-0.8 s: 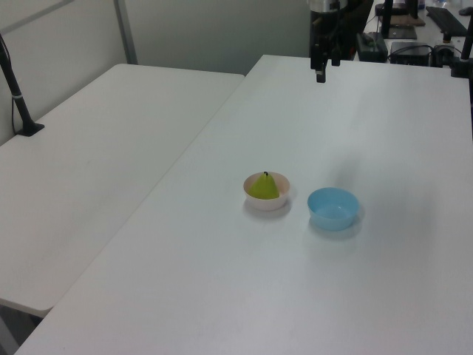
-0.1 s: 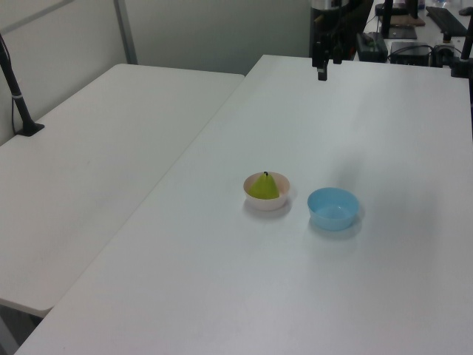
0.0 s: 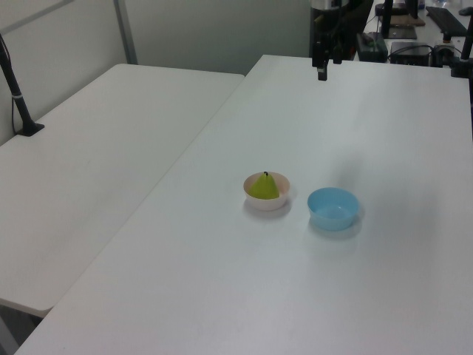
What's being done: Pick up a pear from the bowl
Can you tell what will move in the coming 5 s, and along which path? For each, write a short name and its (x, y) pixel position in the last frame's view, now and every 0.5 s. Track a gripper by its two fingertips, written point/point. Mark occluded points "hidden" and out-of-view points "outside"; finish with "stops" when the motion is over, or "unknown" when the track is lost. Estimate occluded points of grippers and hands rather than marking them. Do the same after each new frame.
green pear: (265, 189) (265, 189) (265, 189) (265, 189) (265, 189) (265, 189) (264, 163) (269, 119) (282, 121) (290, 141) (290, 146)
gripper: (337, 66)/(323, 81) (335, 69)/(321, 83) (305, 95)/(293, 110) (279, 146)/(268, 163) (273, 169)/(263, 189) (272, 181)/(265, 196) (266, 165)/(260, 179) (277, 115)/(269, 127) (293, 109)/(285, 120) (298, 141)/(291, 153) (296, 130)/(286, 147)

